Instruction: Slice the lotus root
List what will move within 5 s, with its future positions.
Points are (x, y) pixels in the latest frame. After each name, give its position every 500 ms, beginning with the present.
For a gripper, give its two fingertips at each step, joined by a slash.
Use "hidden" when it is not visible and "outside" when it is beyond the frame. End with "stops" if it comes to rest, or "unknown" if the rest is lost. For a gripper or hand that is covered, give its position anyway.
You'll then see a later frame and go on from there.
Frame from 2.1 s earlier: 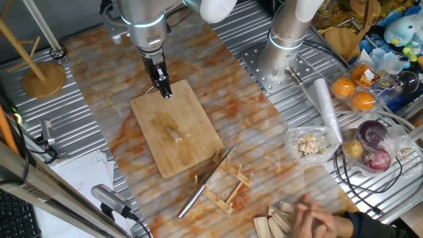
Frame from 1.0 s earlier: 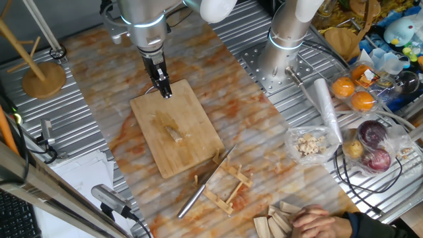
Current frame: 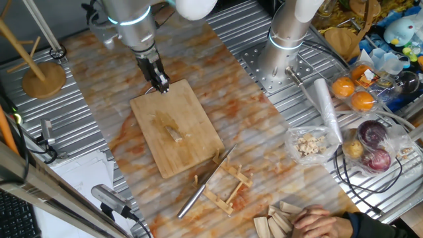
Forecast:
gripper: (165, 97)/(159, 91) (168, 113)/(168, 113) (165, 120)/(165, 120) (164, 120)/(164, 120) (166, 120)/(166, 120) (174, 130)/(174, 130) (175, 130)/(175, 130) (174, 130)/(174, 130) (174, 131)/(174, 131) (195, 149)/(194, 149) (205, 161)/(197, 156)

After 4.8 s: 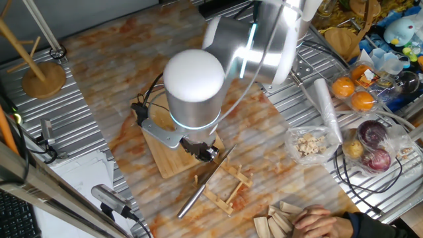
gripper: (201, 156)/(197, 153) (210, 171)/(199, 164) (216, 177)/(205, 170) (217, 178)/(206, 172) (217, 177)/(206, 171) (216, 179)/(206, 172) stops

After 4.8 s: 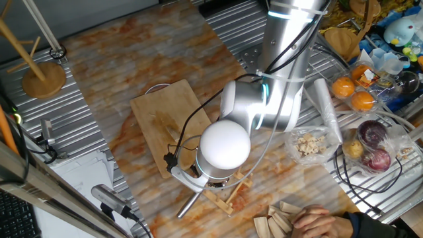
steel kitchen knife: (207, 180) (207, 180) (207, 180) (207, 180) (208, 179) (210, 175) (208, 164) (201, 154) (190, 145) (178, 137) (171, 132)
gripper: (213, 182)/(204, 176) (213, 179)/(207, 176) (213, 179)/(208, 175) (213, 179)/(208, 175) (211, 177)/(210, 177) (211, 173)/(211, 173) (214, 162)/(213, 162) (208, 152)/(208, 152) (185, 138)/(185, 138) (177, 135)/(177, 135) (178, 135)/(177, 135)

